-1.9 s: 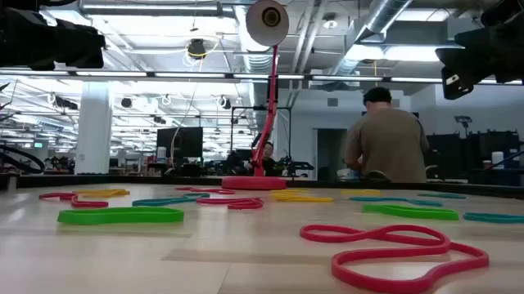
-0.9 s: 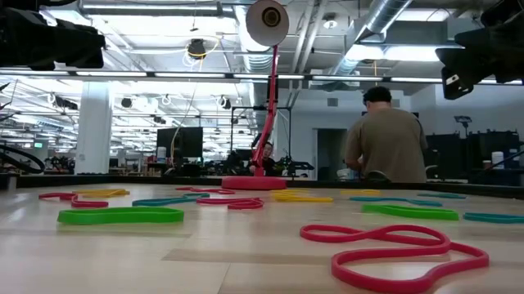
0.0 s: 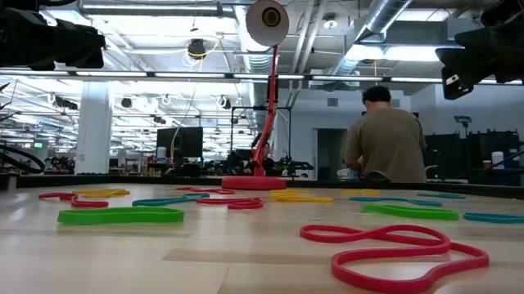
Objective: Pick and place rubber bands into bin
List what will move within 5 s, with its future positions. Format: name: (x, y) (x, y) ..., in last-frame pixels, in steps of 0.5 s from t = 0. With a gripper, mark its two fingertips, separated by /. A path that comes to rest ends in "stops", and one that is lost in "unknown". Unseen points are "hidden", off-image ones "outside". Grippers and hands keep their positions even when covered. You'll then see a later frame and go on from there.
robot's left gripper: (101, 41)/(90, 39) (101, 41)/(90, 39) (101, 41)/(90, 39) (101, 41)/(90, 39) (101, 42)/(90, 35) (105, 39)/(95, 32) (113, 32)/(104, 25) (128, 54)/(125, 49) (127, 63)/(124, 59) stops
robot's right gripper: (455, 42)/(437, 54) (455, 42)/(437, 54) (455, 41)/(437, 54) (455, 41)/(437, 54) (455, 42)/(437, 54) (446, 40)/(431, 51) (438, 20)/(426, 29) (437, 41)/(424, 52) stops

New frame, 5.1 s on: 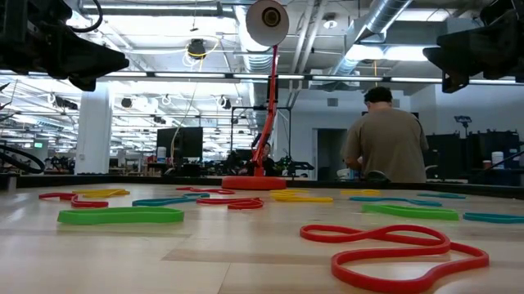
robot's left gripper: (127, 64)/(124, 60) (117, 51)/(111, 44) (118, 52)/(111, 45) (116, 54)/(109, 47) (123, 15)/(118, 7) (124, 8)/(120, 1) outside stops
robot's right gripper: (437, 41)/(424, 52) (437, 41)/(424, 52) (436, 40)/(424, 50) (435, 12)/(424, 24) (420, 21)/(414, 34) (399, 65)/(399, 72) (381, 132)/(380, 133) (385, 162)/(384, 160) (402, 191)/(401, 185) (454, 181)/(453, 177) (439, 187)/(440, 185)

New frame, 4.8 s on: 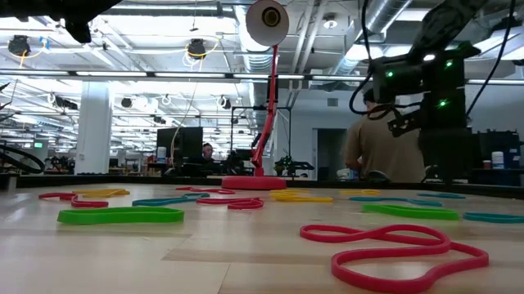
teal rubber band: (441, 195) (441, 195) (441, 194) (439, 190) (474, 137) hidden hidden hidden hidden hidden hidden
robot's right gripper: (447, 185)/(447, 182) (431, 187)/(433, 185) (447, 202)/(450, 200) (442, 197)/(443, 197) (452, 117)/(452, 117) outside outside outside (494, 85)/(498, 86) (384, 136)/(390, 137) (399, 178)/(406, 179)

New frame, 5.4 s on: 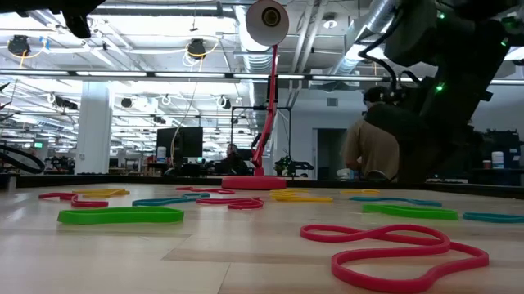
teal rubber band: (395, 201) (385, 193) (368, 181) (352, 169) hidden hidden hidden hidden hidden hidden hidden
robot's right gripper: (402, 188)/(409, 188) (403, 200)/(410, 201) (399, 199)/(400, 199) (351, 146)/(351, 147) (512, 101)/(512, 101) outside outside outside outside (508, 128)/(507, 135) (490, 172)/(492, 175)

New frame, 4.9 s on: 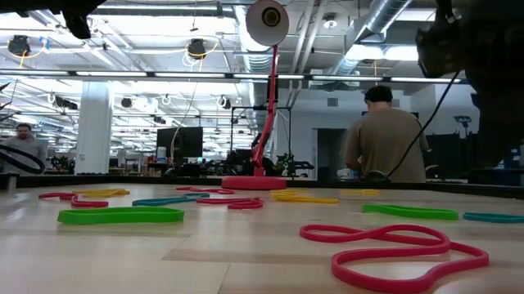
teal rubber band: (496, 217) (496, 217) (496, 217) (495, 217) (495, 217) (490, 190) hidden hidden hidden hidden hidden
robot's left gripper: outside outside outside outside (179, 36)/(178, 31) (187, 38)/(187, 33) (185, 44)/(186, 39) (186, 43)/(186, 39) (186, 42)/(187, 37) (189, 53)/(190, 49) (183, 80)/(184, 76)
robot's right gripper: (487, 163)/(489, 167) (501, 197)/(503, 199) (502, 225)/(503, 226) (494, 222)/(494, 223) (489, 222)/(489, 222) (479, 182)/(478, 182) outside outside outside outside (471, 61)/(471, 61)

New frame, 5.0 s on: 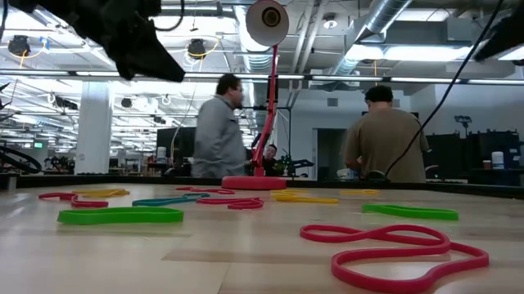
robot's left gripper: (183, 80)/(184, 76) (191, 161)/(193, 160) (194, 188)/(197, 187) (190, 191)/(193, 190) (191, 190)/(193, 190) (196, 186)/(198, 186) stops
robot's right gripper: (471, 61)/(471, 61) (417, 83)/(422, 81) (415, 86)/(419, 84) stops

